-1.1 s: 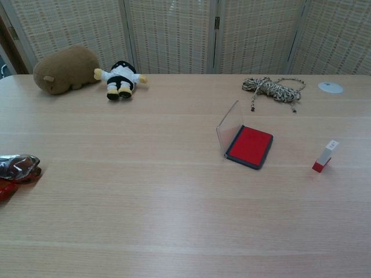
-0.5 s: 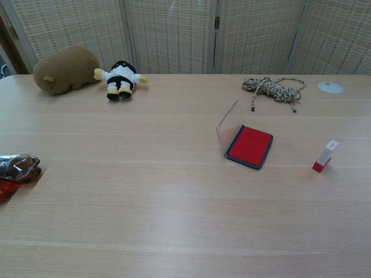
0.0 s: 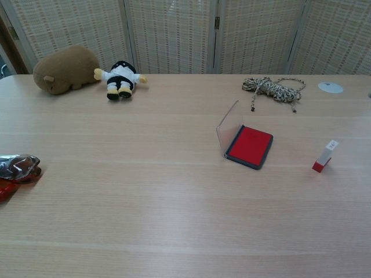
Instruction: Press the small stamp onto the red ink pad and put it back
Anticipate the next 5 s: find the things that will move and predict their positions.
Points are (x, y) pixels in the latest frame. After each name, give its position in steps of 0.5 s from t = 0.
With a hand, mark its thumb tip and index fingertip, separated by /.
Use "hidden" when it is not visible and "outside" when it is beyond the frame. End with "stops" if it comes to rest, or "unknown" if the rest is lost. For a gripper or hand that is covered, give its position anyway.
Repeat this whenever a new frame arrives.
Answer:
small white and red stamp: (325, 156) (325, 156) (325, 156) (325, 156) (326, 156) (322, 151) (300, 138) (266, 129) (251, 132) (255, 136) (255, 139)
robot hand: outside (359, 149)/(338, 123) (343, 151)/(317, 129) (341, 155)/(320, 138) (333, 155)/(321, 145) (325, 148)/(321, 142) (303, 135)/(299, 128) (267, 127)/(265, 119) (252, 130)/(250, 122) (256, 133)/(252, 126) (255, 137)/(251, 130)

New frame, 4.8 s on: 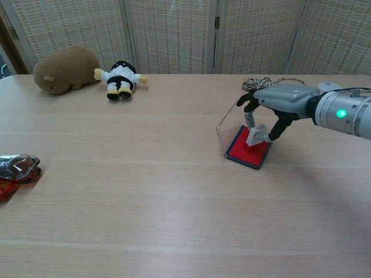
small white and red stamp: (255, 138) (254, 140) (267, 119) (318, 129) (318, 151) (318, 158) (321, 161) (325, 162) stops
robot hand: (256, 136)/(252, 129) (253, 140)/(250, 132) (268, 118)/(264, 111) (320, 125)/(315, 118) (320, 148)/(316, 141) (320, 156)/(316, 148) (323, 159)/(318, 151) (329, 162)/(307, 139) (334, 150)/(301, 111) outside outside

